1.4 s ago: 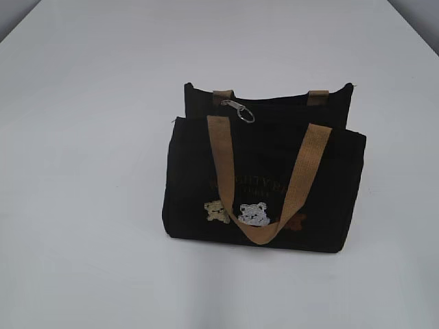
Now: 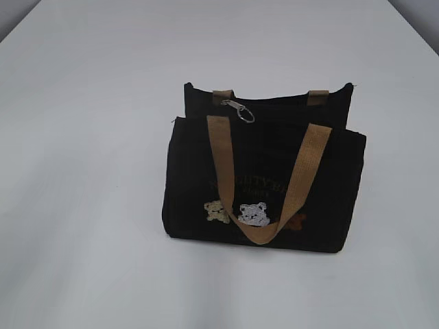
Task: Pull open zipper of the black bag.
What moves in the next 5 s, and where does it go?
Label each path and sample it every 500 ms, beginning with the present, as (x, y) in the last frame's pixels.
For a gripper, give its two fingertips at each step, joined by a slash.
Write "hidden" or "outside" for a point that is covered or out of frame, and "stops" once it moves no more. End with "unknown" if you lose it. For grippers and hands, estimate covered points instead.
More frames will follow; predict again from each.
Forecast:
robot's left gripper: outside (123, 127)/(136, 151) (177, 127)/(189, 149) (201, 148)/(203, 151) (196, 142)/(198, 145) stops
robot's right gripper: outside outside outside (385, 84)/(400, 70) (236, 96)/(248, 79) (226, 108)/(236, 94) (260, 68)/(260, 68) (281, 79)/(295, 76) (217, 50)/(239, 63) (221, 82)/(243, 94) (208, 100)/(228, 108)

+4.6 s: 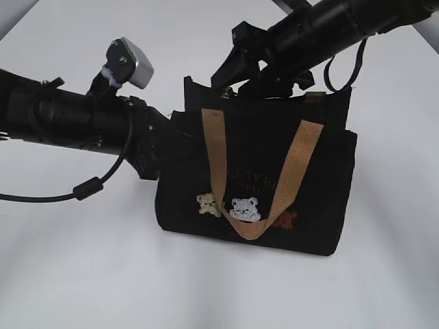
robot's left gripper: (196, 143)/(198, 146) (196, 144)/(197, 146) (194, 144)/(196, 147) (196, 142)/(198, 145) (194, 141)/(196, 144) (170, 152)/(183, 164) (105, 134)/(121, 137) outside outside stops
robot's right gripper: (214, 87)/(236, 98) (209, 104)/(229, 111) (222, 95)/(223, 96) (249, 87)/(250, 87) (349, 81)/(350, 81) (328, 94)/(355, 93) outside outside stops

